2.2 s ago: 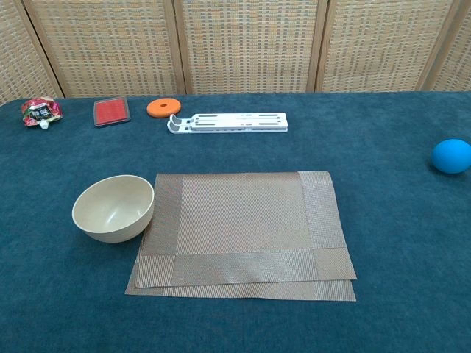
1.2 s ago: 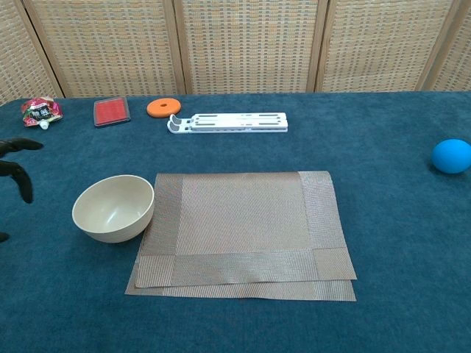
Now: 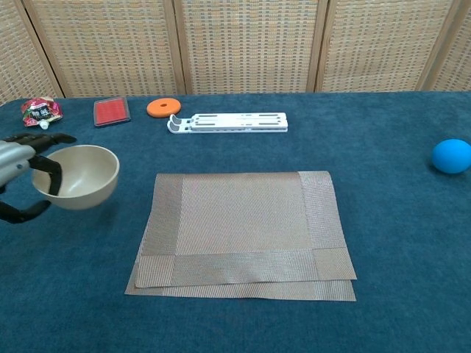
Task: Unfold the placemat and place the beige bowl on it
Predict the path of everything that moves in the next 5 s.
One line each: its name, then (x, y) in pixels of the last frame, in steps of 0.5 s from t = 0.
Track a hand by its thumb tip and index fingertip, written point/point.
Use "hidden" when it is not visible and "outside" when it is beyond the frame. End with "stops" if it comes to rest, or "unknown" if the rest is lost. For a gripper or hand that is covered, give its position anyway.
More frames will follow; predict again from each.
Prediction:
left robot hand: (49, 202)/(53, 194) outside outside (55, 249)/(84, 207) (93, 277)/(130, 227) (125, 294)/(165, 240) (134, 290)/(173, 239) (145, 282)/(179, 240) (154, 265)/(178, 237) (152, 230)/(161, 213) (150, 183)/(145, 173)

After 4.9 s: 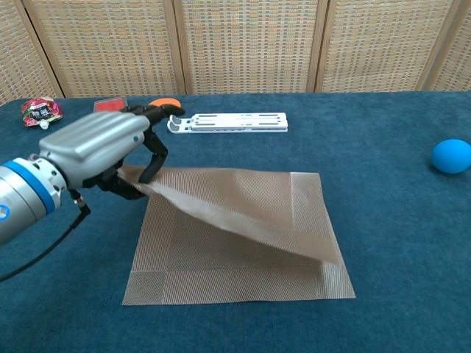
brown woven placemat: (235, 236) (235, 217) (231, 198) (231, 205) (231, 205) (231, 205) (231, 205) (231, 205) (231, 205) (228, 203) (223, 200)
left robot hand: (146, 193)/(142, 182) (169, 144)/(158, 135) (165, 129)/(159, 109) (128, 130)/(142, 68) (0, 121)/(32, 63) outside outside outside outside outside outside
right robot hand: outside outside outside outside outside outside (388, 305)/(338, 184) (336, 299)/(302, 193) (325, 300)/(296, 203) (310, 279)/(289, 190) (298, 255)/(288, 201)

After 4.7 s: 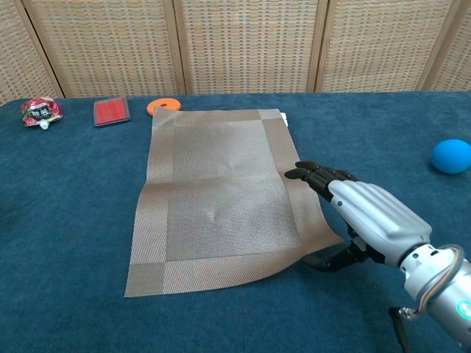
brown woven placemat: (225, 200) (222, 200) (222, 198) (237, 198) (266, 202) (335, 214) (333, 210) (333, 210) (333, 210) (334, 210) (341, 211)
left robot hand: outside outside outside outside outside outside outside (77, 164)/(104, 125) (144, 175)/(160, 155) (169, 191)/(184, 174) (186, 192)/(192, 188)
right robot hand: (302, 258)/(286, 175) (296, 252)/(290, 219) (297, 242)/(302, 235) (329, 230)/(333, 223) (378, 214)/(379, 206) (470, 184)/(466, 166) (470, 173)/(460, 126) outside outside outside outside

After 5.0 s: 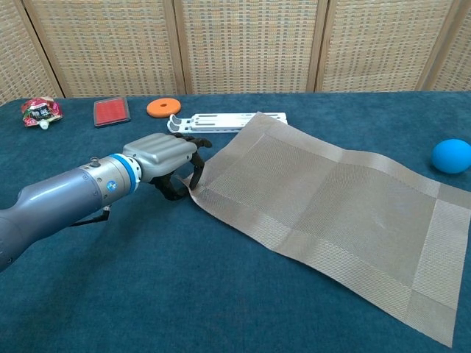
beige bowl: hidden hidden hidden hidden hidden hidden hidden hidden hidden (52, 141) (146, 131)
brown woven placemat: (341, 211) (330, 212) (307, 234) (278, 259) (273, 264) stops
left robot hand: (187, 191)/(192, 188) (177, 182)/(180, 181) (151, 228)/(158, 226) (106, 291)/(133, 274) (15, 300)/(93, 213) outside outside outside outside (24, 167)/(32, 149) (116, 155)/(126, 138)

